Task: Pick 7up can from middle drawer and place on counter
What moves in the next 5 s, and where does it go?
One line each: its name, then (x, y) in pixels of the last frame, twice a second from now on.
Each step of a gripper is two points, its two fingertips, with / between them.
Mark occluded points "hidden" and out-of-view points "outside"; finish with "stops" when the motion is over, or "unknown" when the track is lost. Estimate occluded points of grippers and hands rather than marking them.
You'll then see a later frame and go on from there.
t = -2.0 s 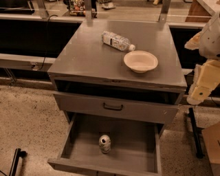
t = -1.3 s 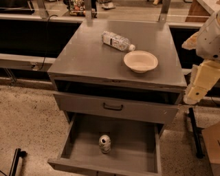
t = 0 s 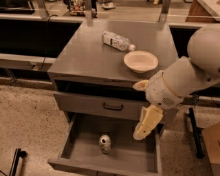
robot gripper: (134, 87)/(137, 138) (127, 109)/(129, 158) (124, 122)/(124, 171) (126, 126)/(124, 172) (134, 129)/(127, 168) (135, 125)/(127, 163) (124, 121)/(116, 158) (114, 121)/(104, 156) (114, 124)/(104, 158) (110, 125)/(100, 157) (106, 128)/(97, 153)

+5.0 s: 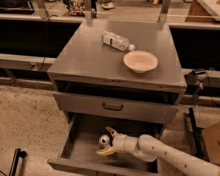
7up can: (105, 144) (105, 144) (106, 145) (105, 145) (100, 148) (92, 128) (89, 97) (87, 78) (85, 72) (85, 67) (81, 60)
robot gripper: (106, 128)/(97, 153) (104, 131)/(98, 152) (101, 134)/(98, 151) (97, 137)/(97, 153) (90, 139)/(91, 159) (81, 117)/(83, 139) (77, 82)/(77, 103) (77, 62)/(74, 78) (77, 56)/(73, 70) (75, 51)/(71, 64) (72, 46)/(69, 57)

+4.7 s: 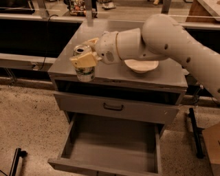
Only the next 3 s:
7up can: (84, 63) (80, 59) (78, 58) (78, 58) stops
robot gripper: (75, 48)/(70, 60) (71, 44)/(68, 55) (70, 44)/(67, 55) (71, 46)/(66, 57) (71, 48)/(66, 59) (76, 40)/(64, 65) (81, 33)/(66, 63)

